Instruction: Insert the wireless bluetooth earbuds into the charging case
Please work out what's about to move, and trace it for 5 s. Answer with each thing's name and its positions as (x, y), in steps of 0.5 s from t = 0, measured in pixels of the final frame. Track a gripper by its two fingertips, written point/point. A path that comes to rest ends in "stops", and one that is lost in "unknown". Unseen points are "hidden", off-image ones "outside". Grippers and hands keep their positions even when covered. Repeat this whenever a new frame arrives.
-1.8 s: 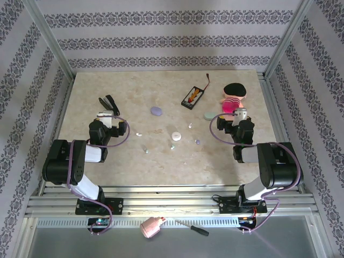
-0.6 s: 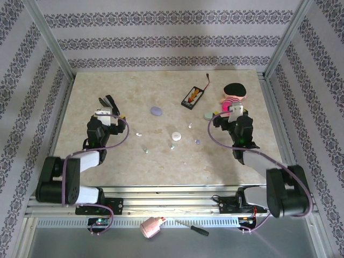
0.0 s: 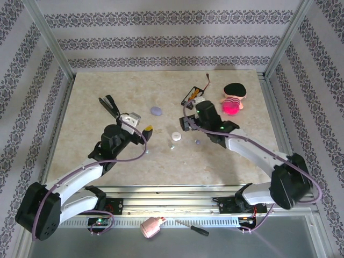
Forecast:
white round charging case: (176, 136) (176, 136) (176, 136) (176, 132) (176, 127) (176, 123) hidden hidden hidden (168, 117) (172, 115)
robot's left gripper: (134, 115)/(151, 125) (140, 129)/(155, 142) (142, 129)/(157, 142) (142, 128)/(157, 142) (143, 129)/(158, 142) (152, 128)/(166, 137) (164, 122)/(173, 127) (170, 123)/(173, 124) (171, 122)/(173, 123) (165, 118)/(167, 119) (171, 115)/(172, 117)
robot's right gripper: (183, 116)/(202, 111) (168, 130)/(183, 125) (168, 134)/(180, 131) (169, 134)/(177, 132) (171, 134)/(178, 132) (170, 118)/(178, 118) (166, 116)/(173, 117) (165, 117)/(172, 118) (165, 114)/(176, 114) (189, 106)/(201, 103) (195, 120)/(202, 113)

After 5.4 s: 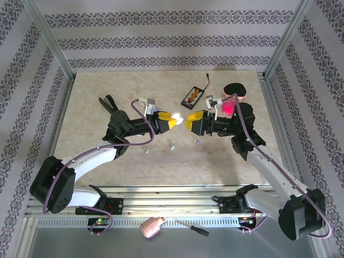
white round charging case: (177, 118) (177, 117) (176, 115) (174, 116) (172, 116) (171, 115) (168, 118) (163, 124) (159, 127) stops
robot's left gripper: (175, 119)/(176, 121) (176, 118)/(176, 121) (177, 111)/(178, 120) (178, 119)/(178, 124) (177, 121)/(177, 124) (176, 119)/(176, 123) (172, 121)/(173, 125) (168, 124)/(169, 128) (162, 127)/(164, 130) stops
robot's right gripper: (186, 122)/(188, 116) (179, 118)/(179, 116) (181, 113)/(181, 112) (175, 117)/(175, 115) (175, 118)/(176, 112) (174, 106)/(178, 99) (186, 96)/(198, 90) (190, 115)/(204, 115) (186, 122)/(199, 122) (177, 120)/(188, 119) (178, 123)/(189, 122)

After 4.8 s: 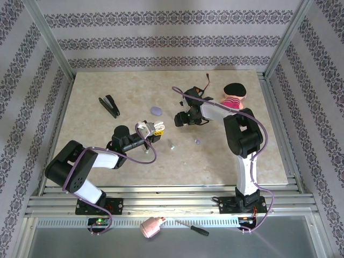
white earbud: hidden hidden hidden hidden (178, 125) (184, 134) (188, 140) stops
robot's right gripper: (177, 122)/(188, 120) (178, 123)/(188, 122) (177, 120)/(182, 123) (176, 120)/(179, 122) (176, 120)/(178, 121) (185, 132)/(187, 131) (186, 132)/(191, 131) (183, 134)/(190, 136) (184, 137)/(189, 139) stops

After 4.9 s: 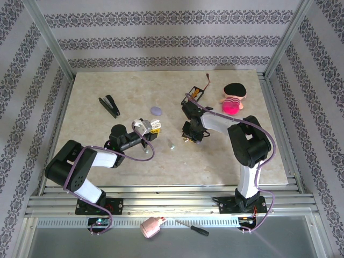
robot's right gripper: (184, 136)/(188, 138) (185, 136)/(189, 137) (185, 136)/(190, 137) (184, 134)/(188, 136) (185, 134)/(188, 136) (185, 132)/(188, 133) (180, 120)/(183, 120) (172, 113)/(175, 113) (161, 113)/(164, 112) (159, 115)/(161, 114) (159, 115)/(162, 114)

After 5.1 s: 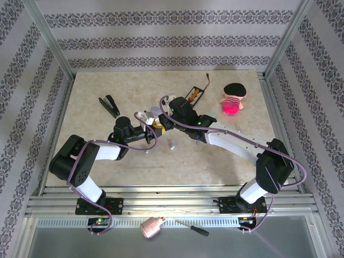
white round charging case: (159, 123) (158, 121) (157, 120) (157, 119) (157, 119) (157, 119) (157, 118) (157, 117) (157, 117) (156, 117) (142, 110)
white earbud: hidden hidden hidden hidden hidden hidden (159, 118) (159, 118) (159, 118) (159, 118) (144, 111)
robot's left gripper: (165, 124)/(166, 127) (165, 124)/(166, 126) (164, 124)/(166, 126) (164, 122)/(165, 125) (163, 122)/(165, 124) (163, 122)/(164, 124) (162, 120)/(163, 123) (162, 120)/(163, 122) (162, 120)/(163, 122) (162, 119)/(163, 122) (149, 113)/(151, 115)
robot's right gripper: (159, 115)/(162, 114) (159, 115)/(161, 114) (157, 117)/(160, 116) (155, 118)/(163, 115) (157, 116)/(168, 112) (158, 119)/(169, 115) (163, 117)/(174, 113) (162, 117)/(174, 113) (159, 119)/(171, 115) (163, 116)/(175, 113) (172, 114)/(188, 112)

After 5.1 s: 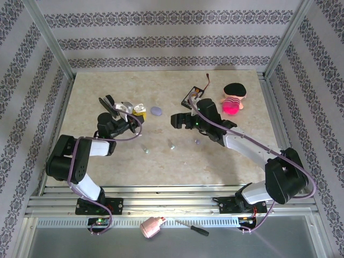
white round charging case: (139, 109) (120, 102) (107, 101) (106, 103) (110, 104) (115, 105) (125, 111) (136, 118) stops
white earbud: (141, 109) (122, 102) (109, 100) (108, 102) (113, 103) (117, 105) (127, 111) (139, 119) stops
white earbud: (139, 134) (139, 134) hidden hidden hidden hidden hidden (184, 135) stops
robot's left gripper: (144, 111)/(146, 113) (124, 103)/(127, 104) (107, 104)/(110, 104) (107, 105)/(110, 105) (106, 107)/(109, 107) (114, 106)/(117, 106) (135, 110)/(138, 111) (139, 120)/(142, 122) stops
robot's right gripper: (171, 116)/(187, 114) (149, 134)/(161, 127) (133, 135)/(141, 129) (131, 133)/(137, 129) (136, 132)/(139, 130) (158, 132)/(162, 131) (179, 135)/(185, 134) (175, 126)/(185, 122) (178, 130)/(184, 125) (179, 134)/(184, 130) (180, 135)/(184, 132)

